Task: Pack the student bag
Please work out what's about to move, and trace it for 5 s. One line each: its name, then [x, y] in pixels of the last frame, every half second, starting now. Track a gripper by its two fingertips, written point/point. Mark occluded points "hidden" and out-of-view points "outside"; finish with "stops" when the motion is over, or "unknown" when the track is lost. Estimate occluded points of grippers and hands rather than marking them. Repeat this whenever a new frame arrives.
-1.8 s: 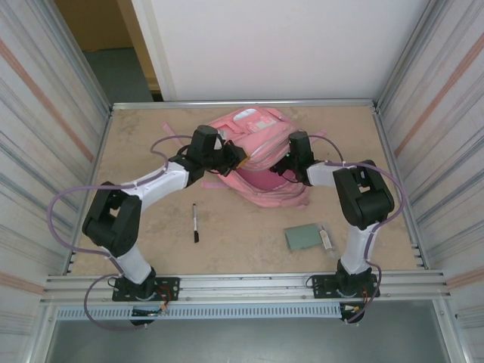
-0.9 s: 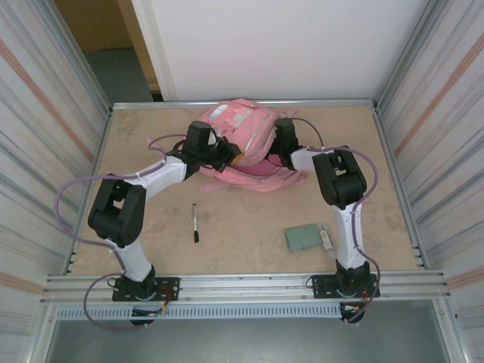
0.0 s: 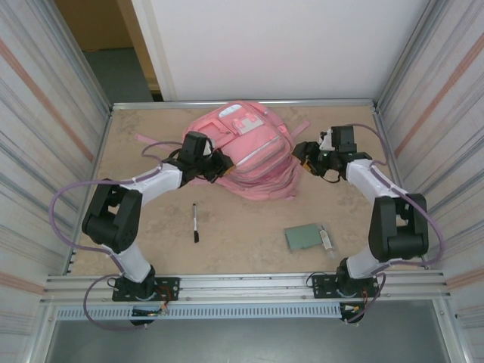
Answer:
green wallet: [303, 237] [303, 237] [302, 235] [297, 225] [297, 221] [297, 221] [295, 222] [287, 218] [282, 218] [277, 215] [276, 208]
robot's left gripper: [234, 166]/[234, 165] [225, 175]/[240, 172] [255, 202]/[265, 218] [284, 230]/[284, 249] [290, 224]/[292, 242] [289, 226]/[293, 242] [281, 219]/[288, 235] [272, 206]/[283, 217] [267, 216]/[279, 220] [272, 221]/[276, 221] [271, 211]/[274, 212]
robot's right gripper: [292, 155]/[301, 164] [307, 213]/[320, 226] [304, 236]/[316, 252] [301, 220]/[306, 231] [300, 220]/[309, 234] [297, 214]/[306, 227] [294, 215]/[304, 227] [294, 216]/[299, 221] [289, 216]/[291, 218] [283, 215]/[288, 219] [285, 192]/[298, 204]

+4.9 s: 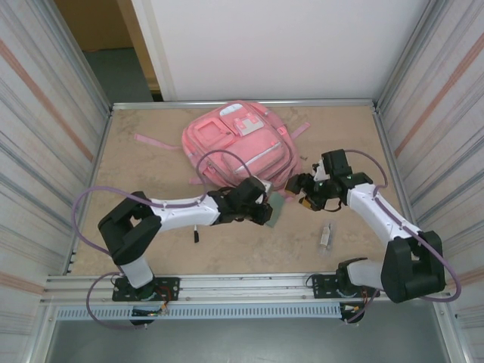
pink backpack: [244, 150] [244, 150] [244, 150] [244, 150] [245, 150] [245, 150] [245, 153] [243, 158] [233, 155] stops
green wallet: [272, 209] [293, 204] [291, 204] [311, 188] [310, 184] [303, 183] [290, 181] [270, 177] [256, 171] hidden hidden
robot's left gripper: [268, 212]/[270, 213] [281, 211]/[283, 213] [278, 210]/[284, 220] [239, 154]/[263, 165] [227, 171]/[247, 167] [234, 171]/[243, 168] [236, 159]/[237, 158] [239, 161]/[239, 160] [233, 157]/[234, 156] [225, 160]/[227, 156] [228, 157]/[252, 169]
robot's right gripper: [286, 191]/[299, 202] [286, 203]/[298, 216] [288, 206]/[291, 210] [319, 185]/[320, 188] [320, 182]/[321, 185] [319, 184]/[321, 187] [290, 179]/[292, 181] [274, 173]/[276, 176] [255, 166]/[256, 168] [253, 155]/[253, 157] [248, 157]/[249, 159]

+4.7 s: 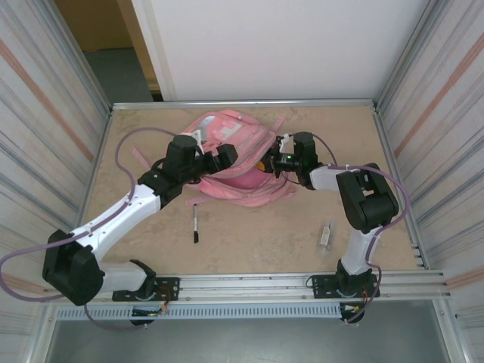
green wallet: hidden hidden hidden [240, 175] hidden hidden [245, 162] [246, 164] hidden hidden hidden
robot's left gripper: [216, 160]/[236, 152] [237, 161]/[258, 179] [241, 157]/[243, 159] [234, 156]/[236, 157] [238, 164]/[239, 165] [233, 164]/[235, 166] [233, 163]/[235, 165] [233, 165]/[235, 166] [210, 172]/[228, 180] [176, 189]/[191, 181] [188, 179]/[194, 176]
robot's right gripper: [250, 158]/[250, 160] [249, 158]/[249, 160] [249, 163]/[250, 166] [241, 170]/[242, 172] [233, 158]/[234, 161] [231, 155]/[235, 161] [244, 157]/[251, 164] [258, 152]/[268, 157] [287, 157]/[300, 161] [255, 183]/[268, 180] [249, 192]/[262, 188]

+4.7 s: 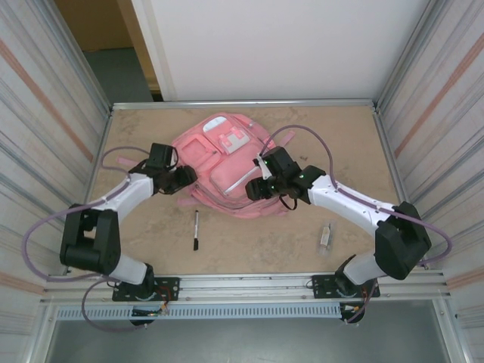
white marker with black cap: [196, 231] [196, 231] [199, 234] [202, 237] [204, 239] stops
robot's left gripper: [183, 184]/[194, 178] [192, 176]/[192, 176] [201, 187]/[201, 187] [204, 191]/[204, 191] [210, 192]/[210, 192] [214, 193]/[214, 193] [214, 193]/[215, 193] stops
robot's right gripper: [249, 191]/[262, 187] [248, 196]/[261, 192] [256, 172]/[269, 169] [245, 178]/[260, 177] [217, 204]/[227, 209] [215, 201]/[220, 203] [214, 199]/[223, 205] [220, 203]/[229, 208] [216, 206]/[223, 209] [223, 209]/[233, 203] [238, 221]/[240, 206]

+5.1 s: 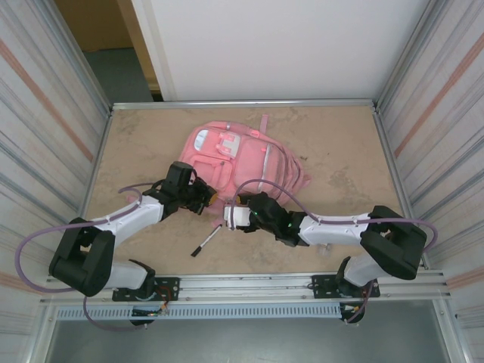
pink backpack: [238, 167] [241, 167] [243, 167] [243, 167] [244, 168] [247, 171] [246, 172] [245, 169] [248, 162] [244, 161] [241, 163]
robot's left gripper: [217, 195]/[218, 195] [222, 195]/[222, 195] [222, 196]/[222, 196] [221, 196]/[221, 196] [221, 196]/[221, 196] [224, 199]/[224, 199] [220, 201]/[220, 201] [211, 188]/[211, 187] [203, 159]/[207, 149] [194, 183]/[204, 169] [212, 198]/[221, 185]
robot's right gripper: [234, 216]/[235, 201] [227, 213]/[228, 200] [226, 215]/[226, 203] [227, 206]/[228, 199] [230, 200]/[230, 199] [239, 201]/[240, 200] [251, 208]/[252, 208] [277, 197]/[278, 197] [271, 191]/[272, 191] [243, 188]/[243, 188] [228, 194]/[229, 194]

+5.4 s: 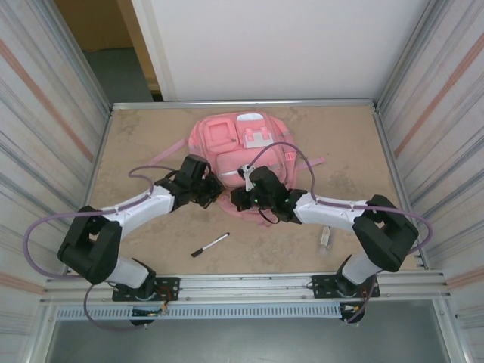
pink backpack: [243, 163] [236, 163] [239, 161] [240, 163] [236, 166] [232, 168] [232, 168] [232, 168] [238, 166] [241, 167] [239, 171]
robot's left gripper: [224, 189]/[224, 189] [201, 181]/[201, 181] [188, 168]/[194, 158] [198, 200]/[206, 189] [207, 191]/[207, 190] [201, 190]/[202, 189] [198, 197]/[204, 187] [190, 178]/[199, 168] [206, 168]/[206, 167] [209, 169]/[209, 169] [209, 172]/[209, 172]
robot's right gripper: [231, 196]/[231, 195] [267, 189]/[267, 189] [237, 190]/[237, 190] [217, 197]/[217, 196] [220, 202]/[221, 201] [261, 186]/[262, 186] [274, 178]/[285, 173] [266, 166]/[289, 159] [249, 193]/[267, 184] [243, 198]/[256, 185] [243, 199]/[245, 196]

